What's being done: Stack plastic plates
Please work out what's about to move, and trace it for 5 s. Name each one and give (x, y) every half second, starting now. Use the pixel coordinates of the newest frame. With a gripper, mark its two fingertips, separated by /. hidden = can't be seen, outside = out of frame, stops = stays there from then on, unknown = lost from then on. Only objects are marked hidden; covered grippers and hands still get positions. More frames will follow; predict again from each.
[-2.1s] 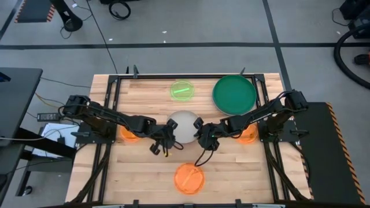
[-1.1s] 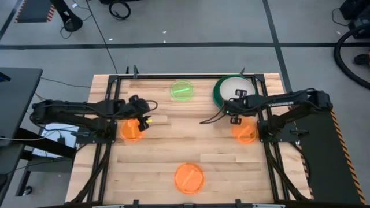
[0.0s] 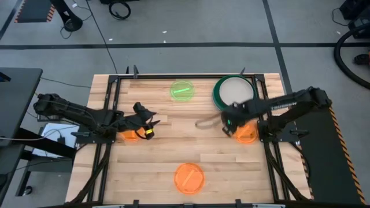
orange plastic plate: (245, 131) (245, 130) (245, 130) (242, 118) (237, 98) (235, 92) stops
orange plastic plate: (189, 179) (189, 179) (189, 179) (189, 179) (189, 179) (189, 179) (189, 179) (189, 179) (189, 179) (190, 171) (192, 162)
robot's left gripper: (157, 114)/(160, 120) (158, 112)/(162, 118) (158, 111)/(162, 118) (159, 112)/(162, 119) (159, 114)/(162, 121) (158, 117)/(160, 125) (157, 122)/(159, 129) (155, 137)/(154, 146) stops
robot's right gripper: (229, 128)/(235, 122) (233, 141)/(238, 137) (235, 138)/(238, 136) (232, 136)/(232, 135) (230, 102)/(231, 102) (230, 100)/(231, 99) (225, 101)/(228, 98) (204, 146)/(207, 143) (198, 172)/(202, 168) (198, 174)/(201, 171) (198, 167)/(198, 167)

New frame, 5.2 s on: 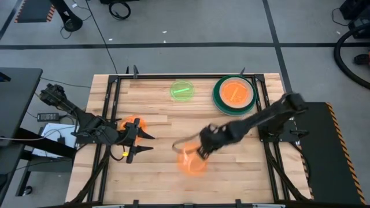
orange plastic plate: (193, 159) (210, 131) (228, 103) (235, 92) stops
robot's left gripper: (155, 139)/(153, 148) (155, 139)/(153, 148) (155, 139)/(154, 148) (155, 139)/(154, 148) (154, 139)/(153, 148) (152, 153)/(150, 161) (150, 147)/(152, 155) (142, 132)/(148, 138) (144, 129)/(150, 133) (142, 129)/(148, 133) (141, 129)/(145, 130)
robot's right gripper: (202, 151)/(202, 151) (245, 99)/(245, 99) (242, 97)/(242, 97) (243, 99)/(244, 100) (242, 89)/(244, 92) (237, 88)/(240, 89) (233, 96)/(237, 95) (228, 101)/(231, 100) (225, 105)/(228, 103) stops

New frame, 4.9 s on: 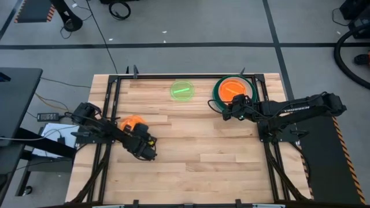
orange plastic plate: (133, 129) (137, 129) (171, 139) (177, 142) (182, 144) (182, 146) (182, 147) (182, 147) (183, 148) (199, 128) (225, 97)
robot's left gripper: (141, 128)/(146, 130) (143, 129)/(143, 129) (170, 149)/(170, 149) (176, 162)/(176, 162) (179, 159)/(179, 159) (179, 159)/(179, 159) (179, 159)/(179, 159) (179, 160)/(179, 160) (179, 160)/(179, 160) (176, 151)/(174, 157) (161, 143)/(159, 150)
robot's right gripper: (225, 106)/(228, 104) (222, 108)/(225, 106) (206, 146)/(206, 141) (194, 166)/(193, 162) (193, 165)/(191, 159) (190, 159)/(189, 155) (189, 159)/(188, 155) (188, 158)/(187, 154) (188, 157)/(187, 155) (190, 153)/(190, 153) (225, 110)/(225, 110)

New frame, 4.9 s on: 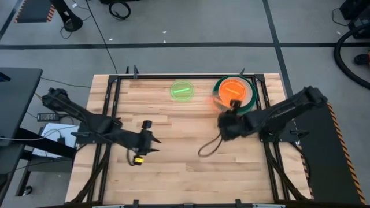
orange plastic plate: (223, 98) (236, 91) stops
translucent light green plate: (182, 90) (182, 90) (182, 90) (182, 90) (182, 90) (182, 90) (182, 90) (182, 89) (184, 88) (199, 87) (226, 85)
robot's left gripper: (162, 143)/(160, 150) (158, 130)/(157, 137) (157, 120)/(157, 127) (157, 120)/(157, 127) (157, 119)/(157, 126) (149, 113)/(148, 120) (149, 115)/(148, 123) (147, 117)/(146, 125) (147, 117)/(146, 125) (147, 118)/(146, 125) (147, 122)/(145, 129)
robot's right gripper: (221, 114)/(221, 114) (233, 100)/(233, 100) (234, 97)/(234, 97) (233, 96)/(234, 93) (229, 93)/(234, 88) (196, 100)/(199, 94) (186, 105)/(186, 99) (184, 100)/(185, 96) (186, 98)/(186, 97) (187, 101)/(187, 101) (220, 92)/(220, 92)

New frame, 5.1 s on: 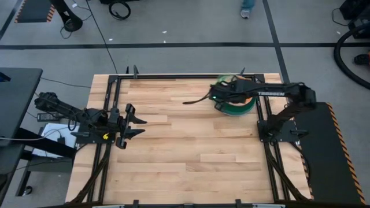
translucent light green plate: (230, 84) (235, 87) stops
robot's left gripper: (147, 122)/(145, 130) (146, 122)/(144, 129) (146, 120)/(144, 128) (153, 108)/(154, 114) (146, 106)/(147, 111) (147, 110)/(147, 116) (146, 108)/(147, 114) (144, 120)/(144, 126) (144, 114)/(144, 120) stops
robot's right gripper: (224, 93)/(224, 93) (232, 96)/(233, 95) (225, 95)/(228, 91) (213, 110)/(214, 107) (226, 114)/(226, 114) (228, 123)/(228, 123) (233, 132)/(233, 132) stops

